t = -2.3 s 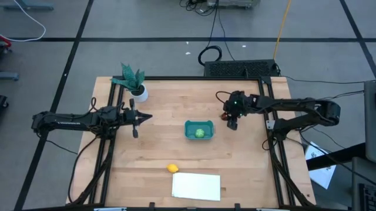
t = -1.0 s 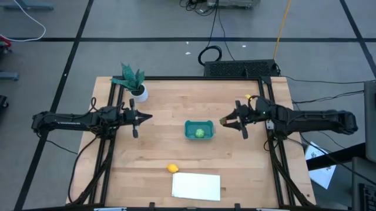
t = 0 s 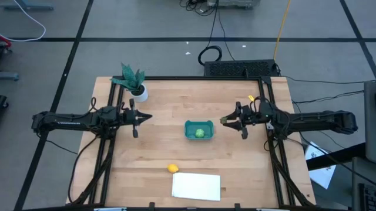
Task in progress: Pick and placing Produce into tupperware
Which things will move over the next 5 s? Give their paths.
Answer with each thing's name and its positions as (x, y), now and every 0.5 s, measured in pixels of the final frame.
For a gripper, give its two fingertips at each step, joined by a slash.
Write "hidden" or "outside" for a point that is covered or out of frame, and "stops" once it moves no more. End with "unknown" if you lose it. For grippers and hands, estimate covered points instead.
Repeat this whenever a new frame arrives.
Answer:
red strawberry: (224, 120) (213, 119) (205, 120) (207, 122) (206, 123) (206, 124) (206, 126) hidden hidden hidden hidden
robot's right gripper: (223, 123)/(222, 119) (211, 123)/(210, 119) (206, 122)/(205, 118) (207, 125)/(206, 121) (206, 127)/(204, 123) (207, 126)/(204, 123) (208, 130)/(205, 127) stops

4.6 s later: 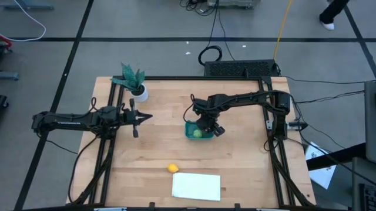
robot's right gripper: (208, 132)/(205, 128) (208, 132)/(205, 128) (208, 131)/(205, 126) (208, 131)/(204, 126) (207, 127)/(204, 123) (204, 124)/(204, 124) (203, 121)/(203, 121) (206, 110)/(206, 110) (216, 104)/(216, 104) (226, 112)/(226, 112) (232, 110)/(232, 110)

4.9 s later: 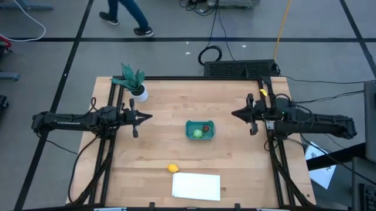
robot's left gripper: (153, 116)/(153, 116) (153, 116)/(153, 116) (153, 116)/(153, 117) (153, 116)/(153, 117) (153, 117)/(153, 118) (149, 124)/(149, 125) (153, 126)/(152, 127) (163, 134)/(162, 135) (169, 145)/(168, 147) (173, 162)/(172, 163) (172, 166)/(172, 167)

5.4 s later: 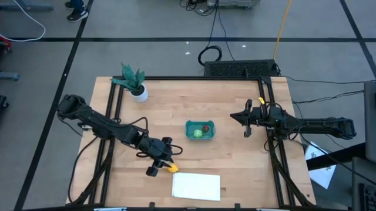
robot's left gripper: (173, 163)/(171, 167) (174, 159)/(168, 170) (174, 159)/(168, 171) (176, 162)/(170, 173) (176, 162)/(171, 174) (176, 163)/(171, 174) (176, 162)/(171, 175) (176, 163)/(171, 175) (178, 162)/(172, 174) (176, 163)/(172, 173) (174, 164)/(170, 171)

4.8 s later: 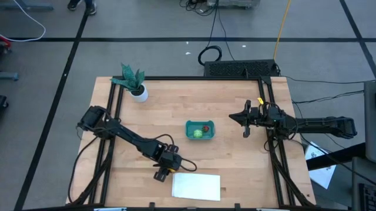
yellow lemon: (172, 168) (170, 161) (169, 148) (169, 130) (172, 115) (179, 110) (188, 112) (195, 118) (196, 122) stops
robot's left gripper: (175, 165)/(171, 172) (174, 159)/(170, 167) (173, 147)/(170, 156) (172, 128)/(170, 137) (175, 111)/(174, 120) (183, 108)/(181, 117) (192, 107)/(190, 116) (197, 117)/(196, 123) (195, 122)/(194, 128) (198, 119)/(197, 126) (200, 123)/(198, 130)

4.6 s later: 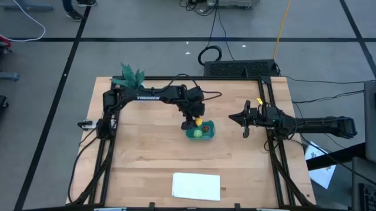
yellow lemon: (198, 121) (197, 123) (197, 126) (196, 127) stops
small green cabbage: (198, 134) (198, 134) (198, 134) (198, 134) (198, 134) (199, 133) (201, 132) (204, 131) stops
robot's left gripper: (199, 120)/(197, 127) (200, 124)/(198, 131) (200, 124)/(198, 131) (198, 125)/(195, 132) stops

